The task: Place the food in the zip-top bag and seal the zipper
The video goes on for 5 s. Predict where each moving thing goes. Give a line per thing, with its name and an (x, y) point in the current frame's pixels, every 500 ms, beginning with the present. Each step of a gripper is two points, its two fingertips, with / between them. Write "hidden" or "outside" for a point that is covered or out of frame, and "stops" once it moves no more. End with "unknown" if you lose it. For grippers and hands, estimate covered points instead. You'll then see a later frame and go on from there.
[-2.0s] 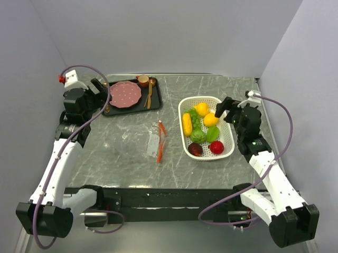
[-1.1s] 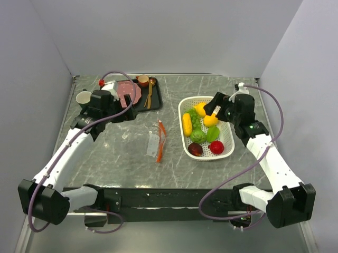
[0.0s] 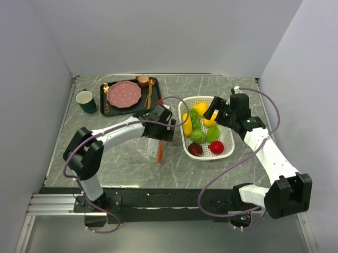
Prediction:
clear zip-top bag with orange zipper: (142, 140) (142, 140) (140, 139) (140, 134) (140, 134) (141, 135) (144, 134) (143, 133) stops
robot's left gripper: (155, 137)/(171, 139) (158, 139)/(167, 140) (161, 139)/(161, 139) (158, 124)/(158, 124) (158, 124)/(158, 124) (160, 124)/(160, 124) (161, 124)/(161, 124) (143, 128)/(144, 128) (135, 120)/(135, 120) (139, 123)/(139, 123) (147, 123)/(147, 123)
robot's right gripper: (205, 114)/(220, 121) (205, 115)/(220, 120) (205, 115)/(220, 121) (199, 122)/(203, 124) (179, 121)/(182, 123) (163, 127)/(168, 129) (162, 128)/(163, 129) (164, 129)/(164, 129) (165, 133)/(165, 133) (162, 126)/(173, 128) (198, 120)/(212, 125)

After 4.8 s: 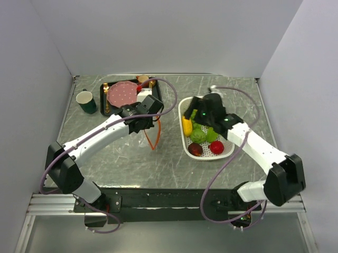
clear zip-top bag with orange zipper: (140, 134) (142, 134) (143, 134) (143, 134) (143, 134) (143, 134) (143, 134) (145, 133) (146, 132) (148, 131) (149, 130)
bunch of green grapes: (194, 119) (194, 119) (194, 118) (195, 116) (195, 111) (182, 116) (171, 125) (165, 128) (160, 128) (159, 134) (160, 134)
robot's left gripper: (145, 123)/(145, 123) (151, 123)/(151, 123) (151, 123)/(151, 123) (151, 123)/(151, 123) (151, 123)/(151, 123) (153, 122)/(153, 122) (154, 122)/(155, 122) (155, 123)/(155, 123) (155, 123)/(155, 123) (159, 121)/(159, 121) (162, 119)/(162, 119)
robot's right gripper: (185, 114)/(199, 119) (197, 121)/(208, 124) (192, 119)/(202, 121) (194, 119)/(195, 120) (199, 103)/(200, 104) (184, 117)/(185, 117) (166, 127)/(168, 127) (163, 123)/(164, 124) (156, 122)/(158, 123) (156, 131)/(158, 132) (160, 133)/(162, 133)

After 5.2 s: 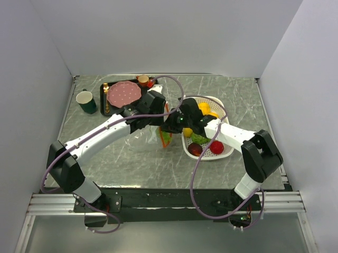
bunch of green grapes: (161, 133) (157, 133) (151, 137) (147, 138) (146, 139) (146, 139) (147, 139) stops
round bumpy green fruit: (199, 137) (199, 137) (199, 137) (199, 137) (198, 137) (198, 138) (195, 137) (186, 128) (167, 131) (162, 133) (158, 135)
robot's left gripper: (162, 120)/(162, 120) (162, 121)/(162, 121) (158, 120)/(158, 120) (156, 124)/(156, 124) (157, 125)/(157, 125) (158, 126)/(158, 126) (158, 125)/(158, 125) (159, 125)/(159, 125) (160, 125)/(160, 125) (157, 121)/(157, 121) (158, 120)/(158, 120)
robot's right gripper: (160, 129)/(161, 130) (154, 124)/(157, 126) (161, 120)/(170, 123) (194, 124)/(206, 129) (193, 132)/(206, 136) (192, 134)/(205, 138) (192, 136)/(204, 139) (189, 121)/(200, 126) (163, 126)/(173, 130) (151, 124)/(162, 129) (157, 120)/(170, 125)

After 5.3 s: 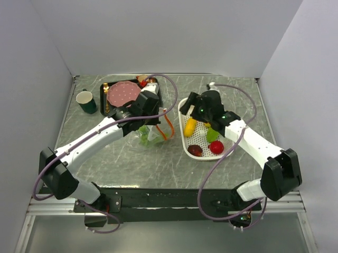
long yellow fruit: (190, 127) (191, 127) (191, 126) (191, 122) (181, 120) (167, 130) (156, 127) (149, 125) stops
robot's right gripper: (181, 109)/(195, 115) (190, 123)/(203, 128) (188, 127)/(198, 130) (191, 127)/(198, 130) (173, 125)/(180, 125) (165, 134)/(171, 134) (153, 122)/(161, 124) (182, 121)/(195, 125) (204, 128)/(219, 132) (208, 135)/(218, 138) (204, 129)/(214, 132)

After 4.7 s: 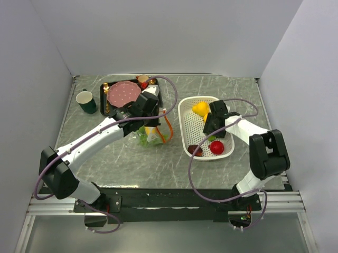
green starfruit: (213, 133) (208, 127) (177, 128) (166, 132) (161, 130) (159, 129) (156, 130) (157, 131) stops
yellow lemon: (211, 118) hidden hidden hidden hidden hidden (209, 119) (208, 120) (206, 121) (200, 124) (169, 122)
robot's left gripper: (159, 120)/(159, 120) (158, 120)/(158, 120) (159, 120)/(159, 120) (160, 121)/(160, 121) (159, 119)/(159, 119) (150, 114)/(150, 114) (145, 111)/(145, 111) (151, 116)/(151, 116) (151, 116)/(151, 116) (153, 117)/(153, 117) (154, 118)/(154, 118)
robot's right gripper: (206, 133)/(217, 136) (200, 126)/(210, 129) (171, 129)/(180, 130) (157, 132)/(166, 133) (153, 129)/(165, 130) (183, 116)/(199, 119) (203, 119)/(219, 125) (202, 117)/(216, 123) (201, 118)/(212, 123) (195, 122)/(206, 126) (163, 120)/(173, 121)

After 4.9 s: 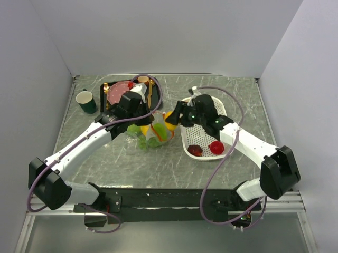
round bumpy green fruit: (153, 140) (149, 141) (146, 140) (144, 141) (147, 140) (150, 138) (152, 138) stops
green starfruit: (160, 132) (156, 134) (154, 134) (152, 133) (153, 131) (154, 128) stops
yellow lemon: (171, 121) (157, 131) (150, 132) (146, 130) (141, 132) (137, 133) stops
robot's left gripper: (153, 118)/(154, 118) (152, 117)/(152, 117) (147, 116)/(147, 116) (142, 114)/(142, 114) (142, 113)/(142, 113) (142, 112)/(142, 112) (148, 115)/(148, 115) stops
robot's right gripper: (167, 120)/(177, 121) (150, 131)/(159, 131) (143, 131)/(151, 130) (141, 128)/(151, 127) (145, 129)/(147, 128) (159, 122)/(168, 122) (192, 110)/(207, 116) (191, 105)/(205, 111) (190, 108)/(204, 113) stops

